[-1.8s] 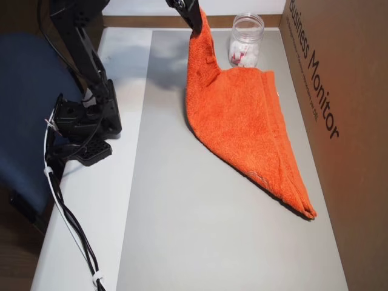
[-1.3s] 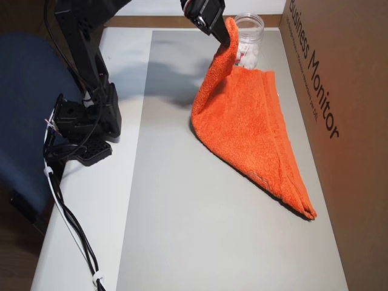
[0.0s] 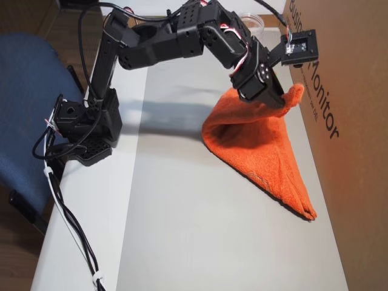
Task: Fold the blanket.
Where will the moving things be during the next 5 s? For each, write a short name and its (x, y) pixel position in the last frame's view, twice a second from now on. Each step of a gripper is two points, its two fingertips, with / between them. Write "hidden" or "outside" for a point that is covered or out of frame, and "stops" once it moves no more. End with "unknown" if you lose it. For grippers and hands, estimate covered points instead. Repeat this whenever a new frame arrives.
orange towel: (258, 134) (260, 139) (264, 147) (267, 158) (270, 168) (271, 171) stops
black robot gripper: (282, 107)/(284, 103) (289, 139)/(292, 135) (294, 171)/(297, 168) (288, 203)/(292, 200) (280, 234)/(285, 232) (272, 241)/(283, 236) (271, 245)/(283, 240) (278, 241)/(292, 234) (294, 189)/(301, 182) (297, 120)/(300, 115) (273, 88)/(274, 82)

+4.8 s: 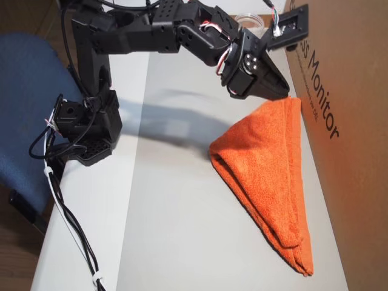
black robot gripper: (287, 96)/(289, 91) (251, 75)/(252, 70) (220, 60)/(221, 56) (197, 57)/(199, 52) (188, 69)/(189, 65) (181, 86)/(183, 82) (174, 101)/(176, 97) (167, 115)/(169, 111) (160, 130)/(162, 126) (156, 137)/(159, 133) (156, 137)/(158, 133)

